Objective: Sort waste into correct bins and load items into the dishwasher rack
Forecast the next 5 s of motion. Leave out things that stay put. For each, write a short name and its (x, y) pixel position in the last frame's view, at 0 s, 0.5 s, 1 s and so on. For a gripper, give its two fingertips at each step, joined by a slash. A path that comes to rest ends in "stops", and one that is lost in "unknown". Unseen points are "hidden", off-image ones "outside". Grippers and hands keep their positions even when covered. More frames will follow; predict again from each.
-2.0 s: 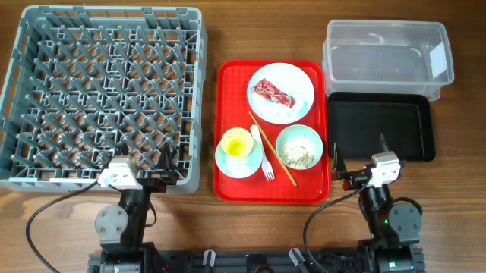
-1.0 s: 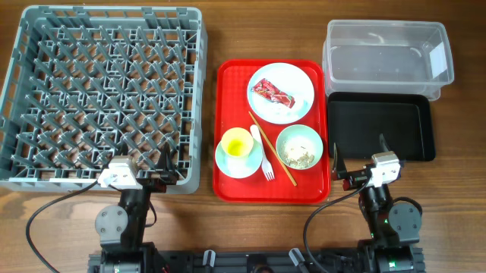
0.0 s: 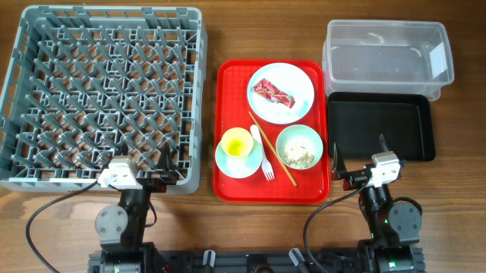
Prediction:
red candy wrapper: (273, 93) (273, 93) (273, 93) (273, 93) (273, 93) (273, 94) (273, 94) hidden (355, 61) stops
crumpled white napkin: (286, 105) (286, 105) (286, 105) (286, 105) (286, 105) (286, 106) (286, 108) (286, 108) (286, 108) (297, 106) (355, 80)
robot's left gripper: (127, 145)/(165, 144) (127, 145)/(165, 144) (122, 146)/(160, 138) (119, 142)/(158, 129) stops
robot's right gripper: (336, 143)/(378, 135) (336, 143)/(377, 136) (333, 133)/(373, 129) (324, 101)/(361, 99) (283, 68)/(316, 60) (267, 94)/(284, 90) (291, 70)/(292, 70) (330, 35)/(360, 49) (279, 93)/(301, 102) (295, 92)/(297, 93) (349, 41)/(381, 59)

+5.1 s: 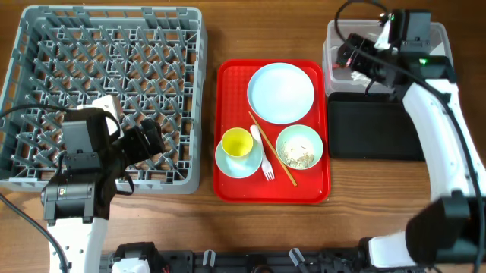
pale green bowl: (299, 147) (300, 147) (303, 146) (313, 127) (343, 121) (357, 115) (361, 109) (323, 101) (286, 96) (277, 97) (272, 97)
rice and food scraps: (298, 154) (299, 154) (302, 153) (312, 136) (349, 133) (357, 139) (357, 137) stops
robot's right gripper: (336, 56)/(370, 69) (271, 137)/(295, 136) (281, 147)/(282, 147) (295, 116)/(295, 116) (343, 106)/(343, 106) (370, 101)/(370, 102) (382, 91)/(382, 91) (327, 83)/(327, 84) (275, 89)/(276, 89) (266, 112)/(278, 109) (244, 135)/(258, 131)

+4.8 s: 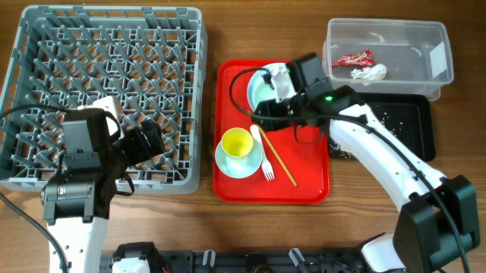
yellow cup: (237, 143) (242, 136) (242, 114) (236, 81) (233, 84) (230, 87) (223, 82) (169, 94) (121, 133) (125, 141) hidden
robot's left gripper: (119, 141)/(158, 129) (119, 141)/(158, 129) (148, 126)/(181, 118) (202, 89)/(210, 102) (216, 87)/(220, 107) (219, 90)/(222, 104) (217, 88)/(221, 93) (158, 107)/(170, 102) (111, 148)/(126, 138) (108, 156)/(140, 133) (162, 120)/(198, 111)
robot's right gripper: (253, 118)/(267, 115) (250, 146)/(251, 146) (275, 86)/(275, 86) (251, 81)/(251, 81) (242, 89)/(242, 89) (242, 90)/(242, 91) (242, 84)/(245, 87) (272, 84)/(282, 88) (305, 102)/(319, 103) (302, 104)/(326, 107) (326, 95)/(363, 109)

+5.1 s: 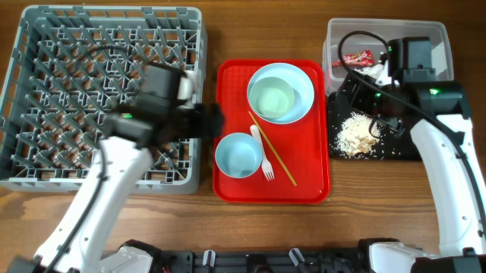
light blue bowl: (238, 155) (237, 155) (226, 125) (182, 85) (159, 60) (139, 42) (133, 51) (128, 61) stops
robot's left gripper: (183, 121)/(221, 119) (254, 161)/(266, 166) (248, 128)/(248, 128) (160, 58)/(160, 58) (142, 24)/(142, 24) (126, 38)/(126, 37) (118, 41)/(117, 35) (89, 50)/(84, 36) (157, 24)/(159, 11) (207, 54)/(234, 45) (264, 76)/(302, 83)
robot's right gripper: (338, 93)/(374, 110) (341, 94)/(376, 113) (341, 95)/(376, 114) (341, 95)/(376, 114) (341, 96)/(376, 115) (341, 96)/(376, 115) (341, 97)/(377, 116) (341, 97)/(377, 116) (349, 105)/(386, 124) (376, 111)/(412, 135) (377, 111)/(413, 135)

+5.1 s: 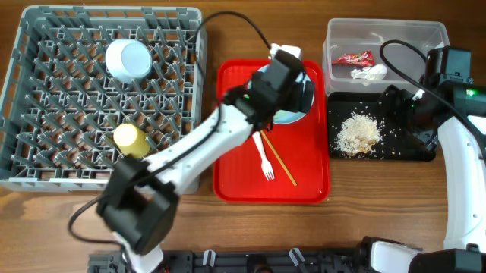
pale green bowl: (272, 97) (266, 90) (260, 83) hidden (165, 79) (144, 95) stops
white plastic fork: (262, 152) (262, 152) (261, 152) (261, 152) (261, 152) (261, 152) (261, 152) (261, 152) (250, 147) (215, 111) (182, 103)
wooden chopstick: (273, 149) (273, 148) (273, 148) (273, 148) (273, 148) (273, 148) (273, 148) (273, 148) (282, 143) stops
robot's left gripper: (272, 80)/(308, 89) (282, 105)/(290, 108) (288, 104)/(288, 104) (218, 55)/(218, 55) (160, 64)/(160, 64) (114, 91)/(116, 68) (169, 98)/(198, 81) (242, 154)/(275, 147) (257, 156)/(257, 156) (226, 112)/(227, 112) (180, 98)/(190, 98)

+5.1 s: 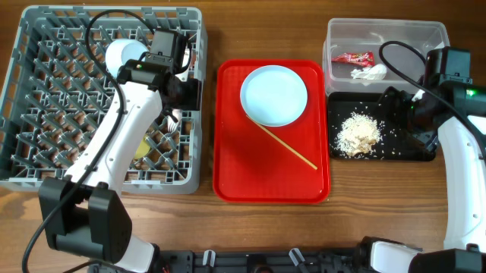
white plastic fork: (175, 103) (189, 106) (189, 106) (189, 106) (189, 106) (189, 106) (189, 106) hidden hidden (189, 106) (189, 106)
wooden chopstick: (282, 143) (282, 143) (282, 143) (282, 141) (283, 140) (279, 147) (265, 150) (247, 129) (229, 108) (177, 88) (185, 98)
light blue plate: (273, 96) (273, 96) (273, 96) (273, 96) (273, 96) (273, 96) (276, 95) (281, 94) (286, 93) stops
robot's left gripper: (172, 96)/(197, 99) (233, 114)/(258, 108) (270, 146)/(292, 142) (261, 149)/(283, 145) (272, 138)/(294, 135) (262, 146)/(283, 144) (269, 154)/(273, 154) (273, 154)/(273, 154) (224, 94)/(224, 94) (178, 76)/(178, 76) (171, 80)/(199, 84)

